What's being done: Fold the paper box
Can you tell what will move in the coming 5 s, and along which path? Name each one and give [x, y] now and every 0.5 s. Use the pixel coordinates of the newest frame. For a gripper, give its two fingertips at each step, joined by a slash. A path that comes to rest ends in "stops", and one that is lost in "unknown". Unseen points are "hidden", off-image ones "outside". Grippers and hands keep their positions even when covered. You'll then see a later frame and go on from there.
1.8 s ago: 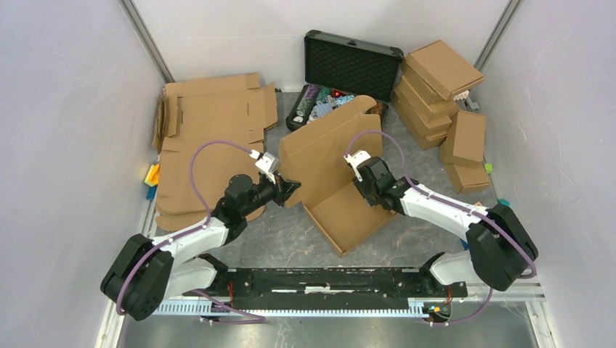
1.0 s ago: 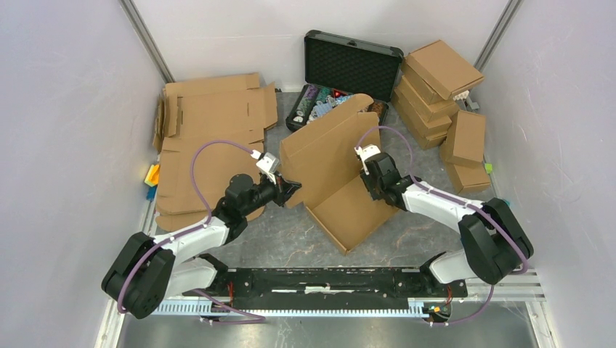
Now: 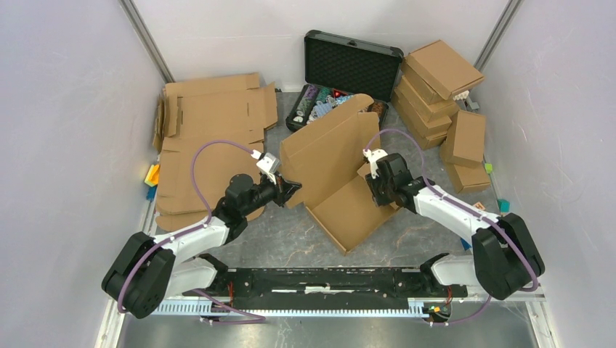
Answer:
brown cardboard box: [339, 175] [339, 173] [340, 172] [340, 172] [341, 171] [342, 170] [345, 177] [350, 181] stops
robot's left gripper: [301, 184]/[301, 184] [301, 184]/[301, 184] [302, 184]/[302, 184] [303, 184]/[303, 184] [305, 185]/[305, 185] [308, 186]/[308, 186] [308, 187]/[308, 187] stops
robot's right gripper: [375, 197]/[380, 195] [379, 194]/[385, 193] [382, 186]/[386, 186] [382, 182]/[382, 182] [387, 178]/[387, 178] [386, 177]/[386, 177] [382, 183]/[382, 183] [375, 178]/[390, 174] [384, 187]/[405, 179] [389, 188]/[401, 183] [390, 189]/[399, 186]

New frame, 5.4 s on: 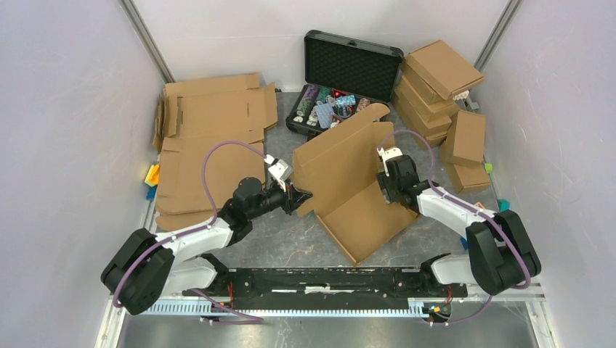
brown cardboard box: [354, 185] [353, 184] [350, 184] [346, 184] [341, 185] [338, 188] [338, 189] stops
robot's left gripper: [311, 193]/[312, 193] [310, 191]/[313, 194] [308, 186]/[310, 188] [301, 183]/[305, 186] [294, 179]/[300, 183] [289, 175]/[293, 177] [288, 173]/[293, 175] [288, 174]/[292, 175] [287, 173]/[291, 174] [278, 176]/[284, 177] [277, 177]/[277, 177]
robot's right gripper: [391, 193]/[407, 188] [398, 196]/[407, 193] [382, 197]/[392, 193] [380, 195]/[398, 190] [383, 206]/[394, 205] [364, 217]/[380, 212] [377, 186]/[404, 179] [375, 154]/[399, 146] [376, 151]/[377, 150] [380, 157]/[380, 157] [380, 158]/[380, 158]

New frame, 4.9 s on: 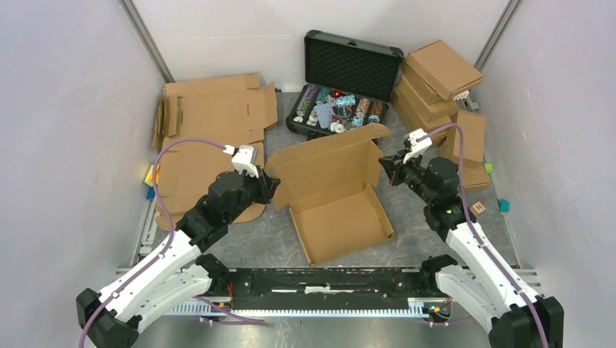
brown cardboard box: [334, 193] [337, 182] [339, 171] [339, 173] [343, 179] [347, 182] [348, 190] [347, 202] stops
robot's left gripper: [276, 178]/[278, 179] [286, 171]/[286, 171] [296, 143]/[296, 143] [295, 152]/[295, 152] [297, 153]/[297, 153] [302, 161]/[302, 161] [305, 169]/[305, 169] [289, 190]/[304, 192] [276, 195]/[292, 203] [306, 165]/[321, 181] [331, 178]/[337, 190]
robot's right gripper: [381, 158]/[381, 158] [374, 161]/[374, 161] [380, 146]/[380, 146] [376, 156]/[376, 156] [378, 161]/[378, 161] [381, 172]/[381, 172] [382, 180]/[382, 180] [388, 191]/[388, 191] [388, 193]/[388, 193] [389, 191]/[389, 191] [376, 201]/[398, 192]

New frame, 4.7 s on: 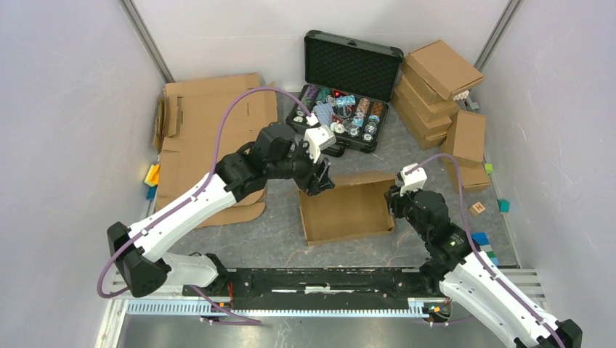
brown cardboard box: [347, 207] [345, 200] [341, 201] stops
robot's left gripper: [325, 171]/[334, 185] [332, 196]/[338, 206] [326, 220]/[334, 229] [320, 216]/[332, 225] [277, 207]/[294, 207] [291, 203]/[298, 202] [291, 197]/[297, 197] [305, 165]/[316, 166] [283, 181]/[291, 182] [284, 222]/[284, 222] [294, 228]/[294, 228]
robot's right gripper: [385, 194]/[395, 190] [377, 204]/[402, 192] [377, 202]/[402, 187] [365, 201]/[388, 191] [369, 190]/[386, 187] [365, 185]/[372, 184] [364, 209]/[372, 206] [358, 227]/[377, 218] [360, 201]/[384, 192] [354, 180]/[375, 175] [350, 176]/[368, 170]

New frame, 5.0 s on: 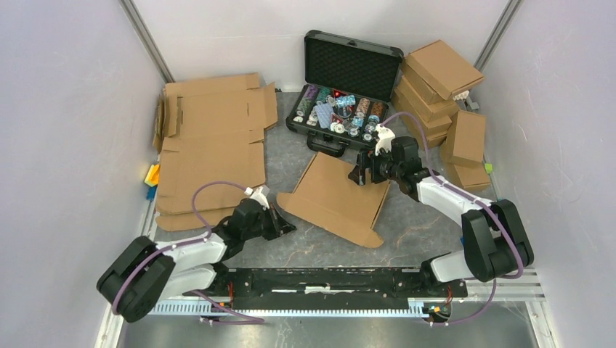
robot's left gripper: [295, 227]/[295, 227] [299, 223]/[299, 223] [307, 218]/[307, 218] [314, 213]/[314, 213] [318, 204]/[318, 204] [315, 200]/[315, 200] [295, 221]/[295, 221] [298, 223]/[298, 223] [303, 222]/[303, 222] [310, 219]/[310, 219] [312, 218]/[312, 218]
robot's right gripper: [349, 176]/[368, 170] [350, 168]/[369, 162] [350, 183]/[366, 178] [353, 196]/[367, 191] [354, 198]/[370, 193] [354, 193]/[367, 191] [355, 197]/[368, 194] [363, 193]/[372, 191] [362, 193]/[368, 191] stops

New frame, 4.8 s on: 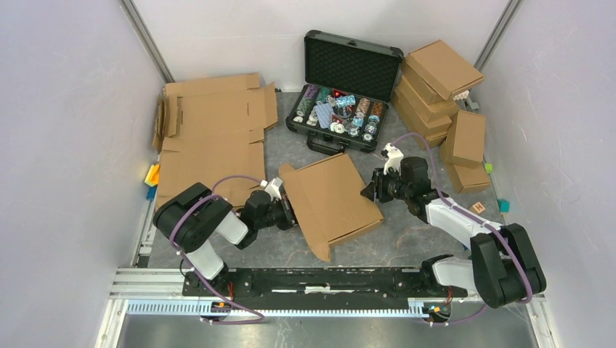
brown cardboard box: [330, 203] [334, 199] [334, 198] [334, 198] [334, 198] [338, 193] [343, 190] [348, 189] [349, 188] [355, 188] [366, 187]
robot's left gripper: [311, 218]/[311, 218] [316, 212]/[316, 212] [312, 211]/[312, 211] [303, 223]/[303, 223] [313, 214]/[313, 214] [320, 205]/[320, 205] [327, 192]/[327, 192] [328, 197]/[335, 196] [328, 190]/[337, 189] [343, 183]/[354, 183] [348, 183]/[362, 185]
robot's right gripper: [361, 192]/[366, 191] [364, 188]/[368, 187] [369, 187]/[371, 187] [369, 187]/[371, 187] [369, 187]/[371, 187] [369, 187]/[374, 187] [360, 199]/[370, 198] [366, 199]/[381, 196] [371, 187]/[387, 183] [379, 180]/[397, 176] [379, 172]/[400, 163]

